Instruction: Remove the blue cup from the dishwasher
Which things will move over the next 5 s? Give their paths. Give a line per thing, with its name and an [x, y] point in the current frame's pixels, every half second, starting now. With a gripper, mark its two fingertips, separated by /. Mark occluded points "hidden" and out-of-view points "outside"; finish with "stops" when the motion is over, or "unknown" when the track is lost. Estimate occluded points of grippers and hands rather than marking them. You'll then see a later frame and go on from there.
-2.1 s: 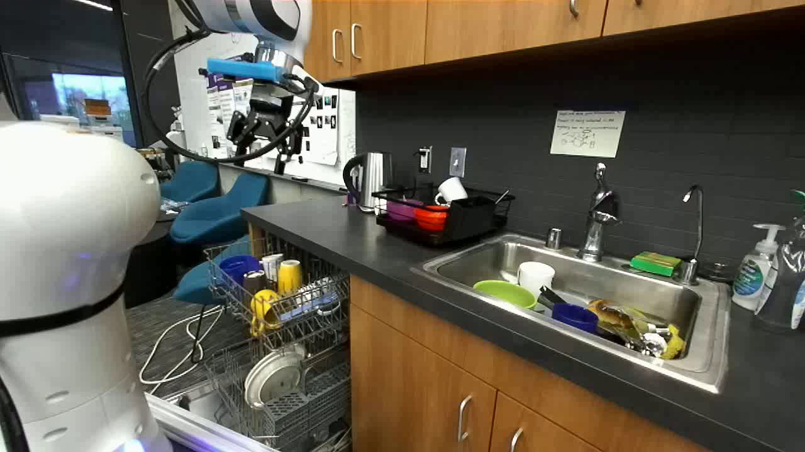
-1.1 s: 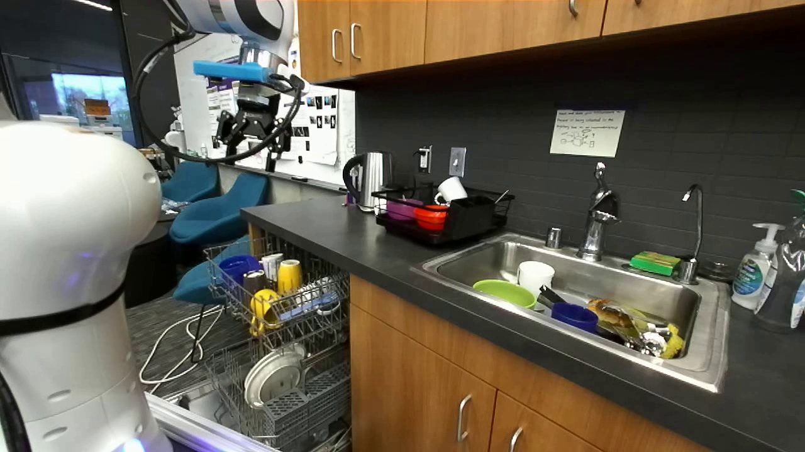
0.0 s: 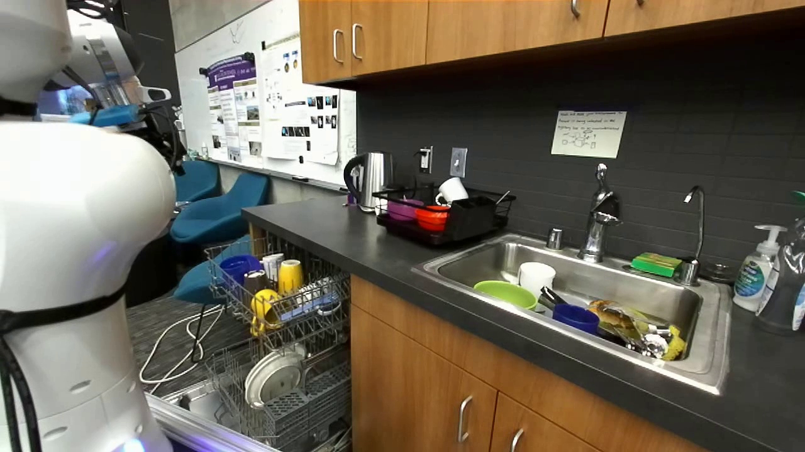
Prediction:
gripper: [182, 177]/[149, 182] [216, 200]/[189, 208] [225, 214]/[199, 222] [225, 230]/[197, 238] [222, 241]/[193, 249] [229, 238]/[200, 246] [238, 240]/[211, 248] [246, 242]/[220, 250] [252, 249]/[226, 258] [252, 256]/[225, 266] [258, 253]/[233, 263]

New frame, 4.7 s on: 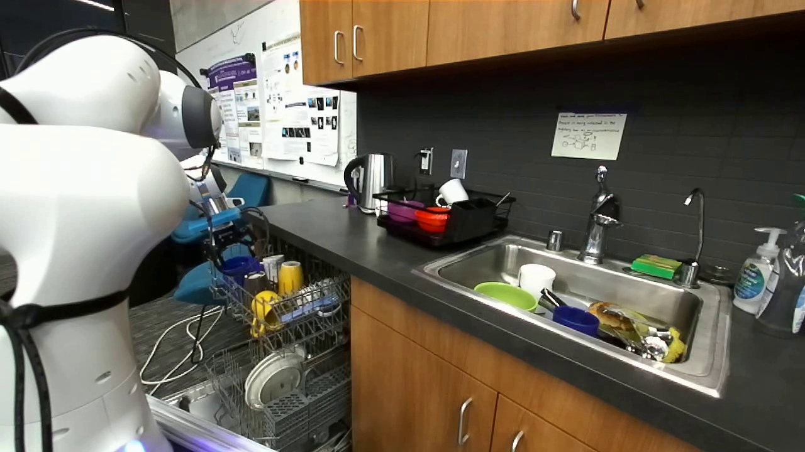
blue plastic cup: [243, 279] [243, 279] [243, 279] [243, 280] [243, 281] [241, 280] [238, 278] [224, 255] [209, 225] [222, 202] [237, 184]
gripper: [253, 257]/[226, 266] [261, 252]/[236, 263] [266, 259]/[241, 269] [262, 265]/[243, 273] [253, 270]/[248, 272] [249, 269]/[248, 270] [246, 267]/[244, 267] [237, 243]/[235, 243] [219, 213]/[217, 213] [230, 192]/[228, 192] [243, 166]/[241, 166]

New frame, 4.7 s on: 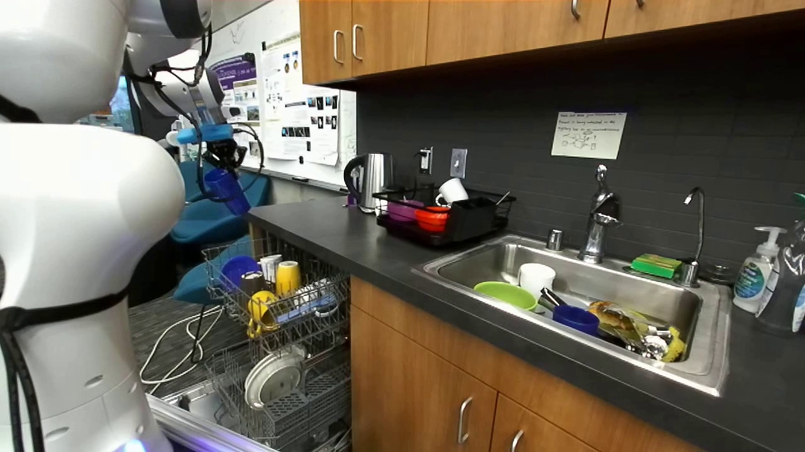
blue plastic cup: [228, 191] [246, 177] [265, 164] [279, 154] [279, 161] [278, 167] [285, 176] [297, 190] [304, 201] [309, 201] [316, 203]
gripper: [237, 179]/[235, 179] [250, 159]/[248, 159] [278, 146]/[277, 146] [281, 139]/[280, 139] [274, 124]/[273, 124] [279, 145]/[278, 145] [288, 162]/[287, 162] [300, 179]/[299, 179] [305, 190]/[304, 189] [311, 190]/[310, 189] [314, 193]/[313, 193]

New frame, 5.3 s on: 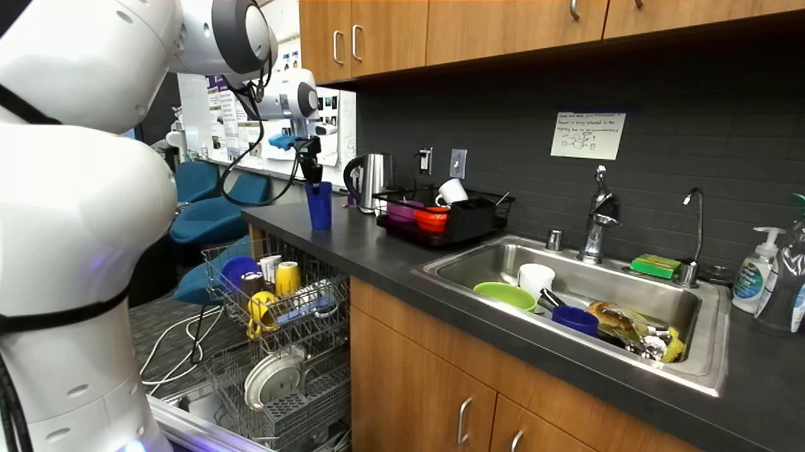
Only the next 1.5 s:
gripper: [315, 194]/[312, 193] [319, 194]/[311, 191] [332, 181]/[321, 179] [327, 161]/[315, 158]

